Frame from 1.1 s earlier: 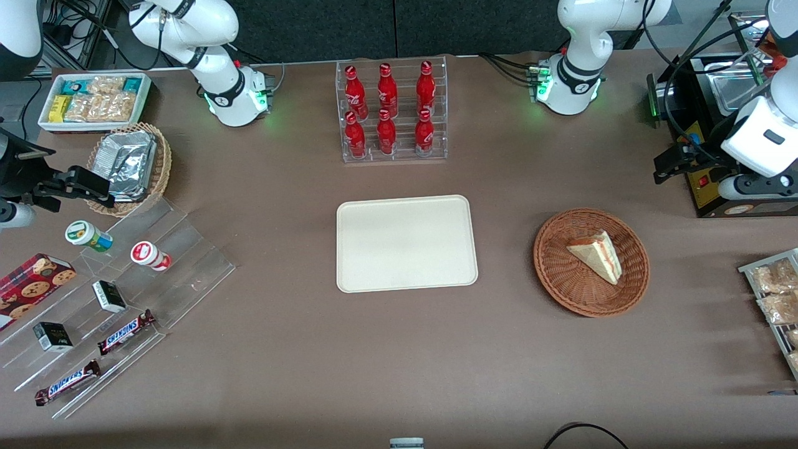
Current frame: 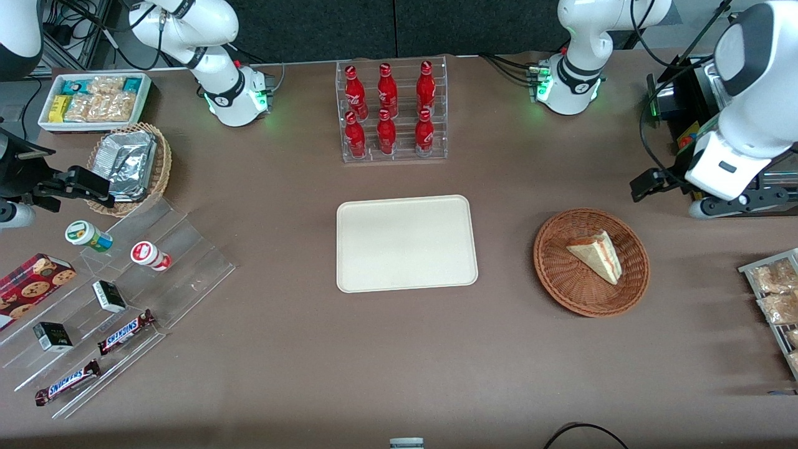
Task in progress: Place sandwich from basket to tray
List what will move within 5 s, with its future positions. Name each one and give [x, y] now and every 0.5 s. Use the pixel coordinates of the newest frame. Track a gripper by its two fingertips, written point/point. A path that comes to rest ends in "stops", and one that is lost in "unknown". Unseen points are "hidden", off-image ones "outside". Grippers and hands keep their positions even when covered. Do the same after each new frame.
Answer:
triangular sandwich: [598, 256] [598, 256] [598, 256] [598, 256] [598, 256] [598, 256] [598, 256] [598, 256] [600, 256] [588, 255] [529, 254]
gripper: [636, 198]/[681, 190] [622, 223]/[656, 204] [615, 239]/[644, 219] [614, 253]/[639, 230] [608, 261]/[630, 237] [594, 266]/[615, 241] [591, 262]/[613, 238] [590, 257]/[603, 241] [594, 249]/[601, 242] [590, 248]/[594, 244] [528, 239]/[534, 237]

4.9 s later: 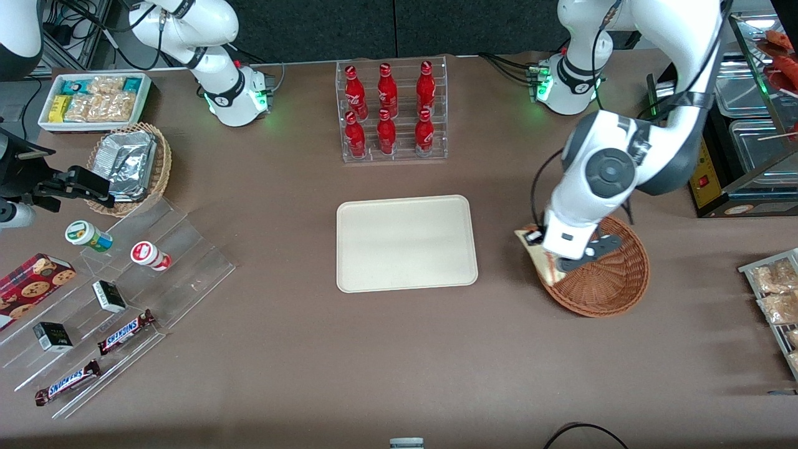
triangular sandwich: [545, 254] [479, 254] [435, 255] [423, 254] [418, 253] stops
gripper: [542, 241]/[547, 238] [478, 236]/[484, 235] [434, 242]/[440, 242] [416, 241]/[422, 242] [416, 240]/[421, 240] [415, 240]/[422, 240] [400, 237]/[429, 236] [401, 238]/[435, 236] [427, 238]/[466, 233] [496, 248]/[539, 241] [553, 243]/[597, 237]

